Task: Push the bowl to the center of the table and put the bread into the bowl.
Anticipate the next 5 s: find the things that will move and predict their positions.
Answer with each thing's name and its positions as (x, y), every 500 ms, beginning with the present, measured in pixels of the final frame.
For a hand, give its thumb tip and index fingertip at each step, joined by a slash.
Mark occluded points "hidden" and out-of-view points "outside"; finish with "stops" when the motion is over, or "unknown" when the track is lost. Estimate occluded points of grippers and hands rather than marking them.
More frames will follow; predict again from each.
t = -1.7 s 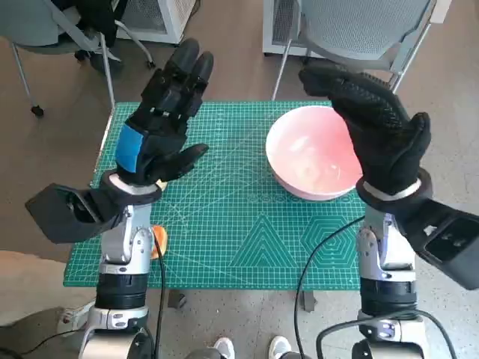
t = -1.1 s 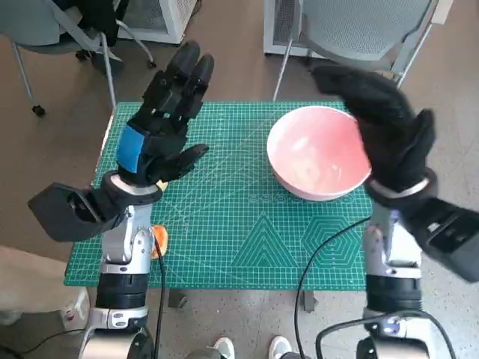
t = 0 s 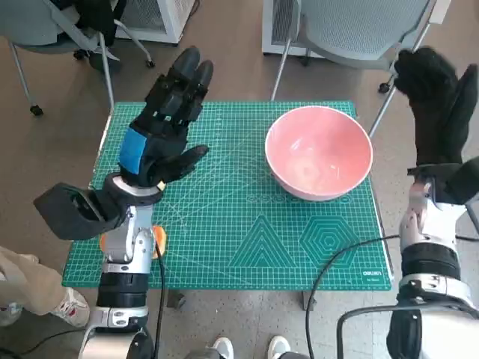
pink bowl: (319, 153) (319, 153) (319, 153) (319, 153) (319, 153) (319, 153) (316, 153) (307, 152) (292, 151) (281, 152) (275, 151)
hand on the left: (207, 148)/(209, 61) (207, 148)/(209, 61) (204, 147)/(205, 61) (203, 147)/(203, 60) (202, 146)/(201, 59) stops
hand on the right: (473, 65)/(402, 54) (454, 77)/(392, 76) (451, 91)/(394, 96) (447, 96)/(392, 103) (445, 103)/(389, 110) (436, 111)/(383, 118) (424, 115)/(373, 123) (409, 117)/(361, 126) (388, 121)/(345, 132) (374, 122)/(334, 133) (368, 120)/(328, 131)

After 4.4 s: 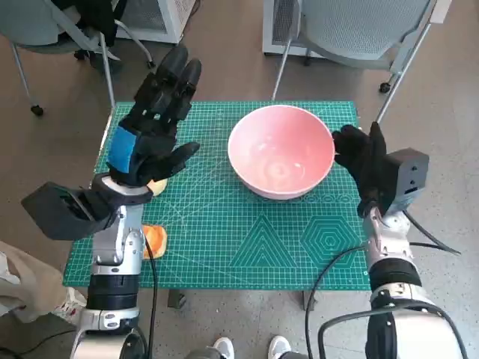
pink bowl: (281, 152) (278, 151) (264, 152) (257, 152) (251, 153) stops
hand on the left: (198, 144)/(197, 60) (199, 144)/(198, 60) (200, 145)/(199, 61) (201, 146)/(201, 63) (202, 147)/(202, 65) (202, 147)/(202, 65) (201, 146)/(201, 64) (200, 145)/(200, 62) (194, 158)/(197, 67) (178, 182)/(181, 82) (141, 220)/(135, 113)
hand on the right: (375, 123)/(335, 134) (370, 120)/(330, 131) (358, 120)/(318, 132) (350, 121)/(311, 132) (349, 117)/(307, 127) (370, 96)/(318, 97) (388, 81)/(323, 72) (393, 96)/(307, 69) (396, 105)/(303, 73) stops

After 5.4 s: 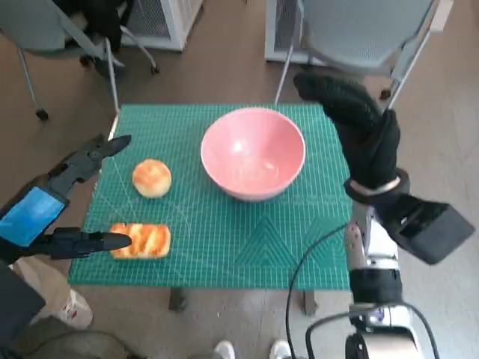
hand on the left: (131, 241)/(131, 138) (139, 250)/(147, 154) (145, 257)/(160, 167) (145, 261)/(164, 178) (141, 264)/(160, 188) (136, 265)/(155, 193) (136, 267)/(152, 200) (137, 268)/(152, 206) (138, 268)/(150, 211) (138, 267)/(151, 215) (139, 260)/(150, 213)

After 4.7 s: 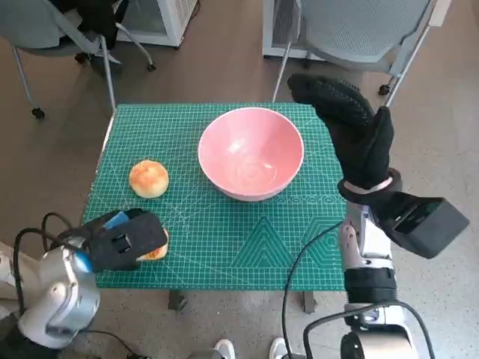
long ridged bread: (135, 242) hidden (136, 235) (137, 235) (138, 235) (141, 226) (148, 201) (159, 168) (183, 131) (218, 113) (244, 117)
hand on the left: (139, 266)/(151, 215) (138, 256)/(149, 212) (138, 253)/(148, 213) (139, 252)/(150, 214) (140, 252)/(152, 214) (143, 244)/(156, 206) (150, 219)/(165, 178) (160, 189)/(178, 143) (182, 154)/(204, 105) (218, 134)/(240, 91) (247, 134)/(267, 91)
hand on the right: (384, 108)/(289, 80) (385, 108)/(289, 79) (384, 108)/(287, 80) (384, 108)/(287, 80) (383, 108)/(287, 81) (385, 110)/(287, 81) (385, 108)/(288, 79) (389, 107)/(291, 79) (394, 107)/(294, 79) (400, 112)/(300, 82) (404, 113)/(303, 83)

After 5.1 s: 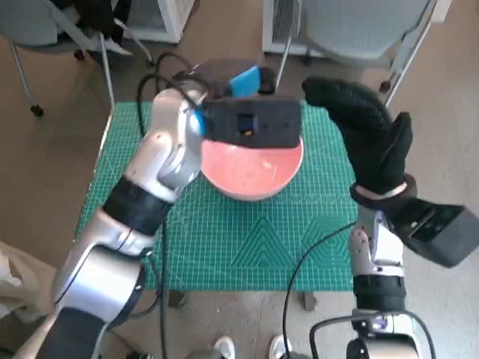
long ridged bread: (249, 118) (254, 123) (256, 154) (252, 152) (250, 154) (249, 161) stops
hand on the left: (252, 135)/(272, 91) (259, 138)/(280, 93) (250, 150)/(280, 90) (252, 143)/(284, 75) (238, 137)/(273, 66) (194, 134)/(235, 55) (161, 144)/(200, 64) (127, 154)/(164, 72) (118, 160)/(152, 80) (141, 167)/(156, 99) (150, 174)/(156, 113)
hand on the right: (405, 113)/(304, 83) (407, 115)/(307, 85) (408, 115)/(308, 85) (407, 114)/(308, 83) (406, 114)/(306, 84) (405, 113)/(305, 84) (401, 112)/(302, 84) (397, 111)/(299, 84) stops

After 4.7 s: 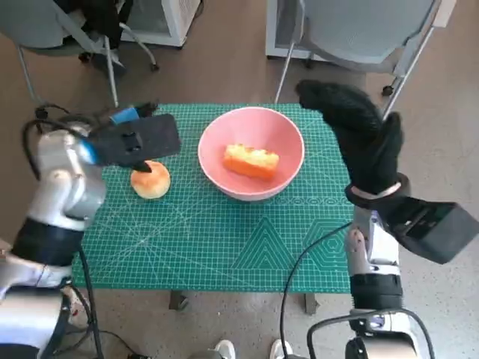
hand on the left: (150, 170)/(157, 106) (150, 177)/(155, 118) (149, 184)/(152, 129) (147, 191)/(151, 137) (147, 197)/(150, 145) (148, 201)/(152, 150) (150, 200)/(153, 150) (149, 194)/(154, 146) (147, 193)/(155, 149) stops

